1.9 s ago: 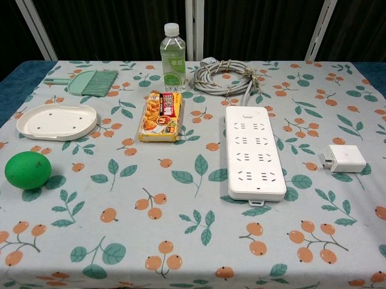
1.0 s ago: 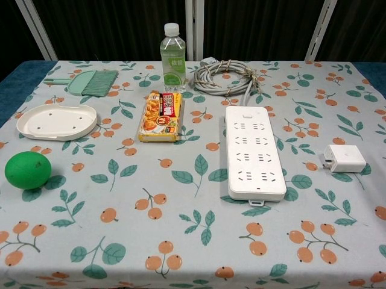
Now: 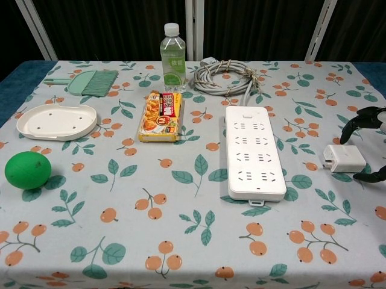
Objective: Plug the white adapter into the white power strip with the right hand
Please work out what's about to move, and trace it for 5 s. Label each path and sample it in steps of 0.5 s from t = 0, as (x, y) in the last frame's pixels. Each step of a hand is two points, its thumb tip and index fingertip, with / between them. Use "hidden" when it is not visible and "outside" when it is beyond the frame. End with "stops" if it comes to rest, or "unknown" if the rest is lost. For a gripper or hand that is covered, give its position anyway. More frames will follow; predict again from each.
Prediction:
white power adapter: (344, 158) (344, 158) (342, 154) (339, 143) (336, 135) (336, 135) (336, 132) (334, 122) (326, 119) (318, 121) (315, 123)
right robot hand: (355, 176)/(342, 143) (350, 173)/(340, 144) (345, 166)/(338, 142) (341, 152)/(333, 133) (341, 141)/(329, 126) (345, 144)/(331, 126) (344, 140)/(335, 121) (347, 124)/(333, 110) (336, 119)/(320, 107) (328, 122)/(314, 109) (327, 125)/(312, 111)

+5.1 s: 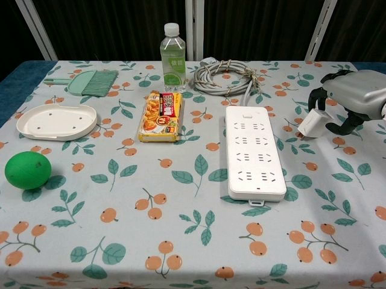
white power adapter: (315, 123) (315, 123) (315, 123) (311, 121) (305, 114) (288, 101) (269, 107) (266, 109) (266, 112) (265, 113) (263, 114)
right robot hand: (327, 125)/(312, 111) (326, 132)/(308, 99) (320, 134)/(303, 114) (318, 123)/(306, 109) (312, 118)/(302, 103) (292, 105)/(282, 88) (271, 110)/(262, 93) (267, 112)/(257, 95) (268, 114)/(258, 98) (267, 116)/(257, 100) (265, 119)/(254, 102)

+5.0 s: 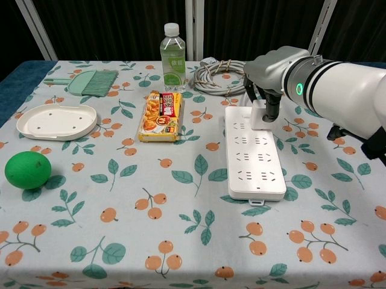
right robot hand: (265, 119)/(254, 102) (266, 122)/(254, 105) (270, 120)/(263, 102) (272, 102)/(266, 89) (271, 60)/(258, 68) (260, 52)/(242, 67) (250, 62)/(232, 74) (245, 65)/(228, 76) (239, 66)/(222, 79) (240, 66)/(222, 80) (245, 64)/(227, 77)

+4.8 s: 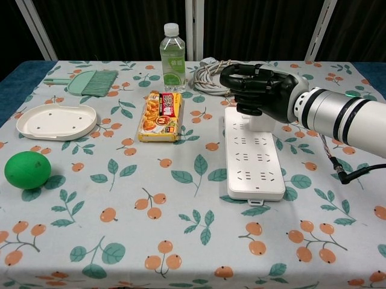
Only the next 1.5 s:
right robot hand: (241, 67)/(224, 81) (251, 58)/(233, 70) (286, 16)/(268, 42) outside

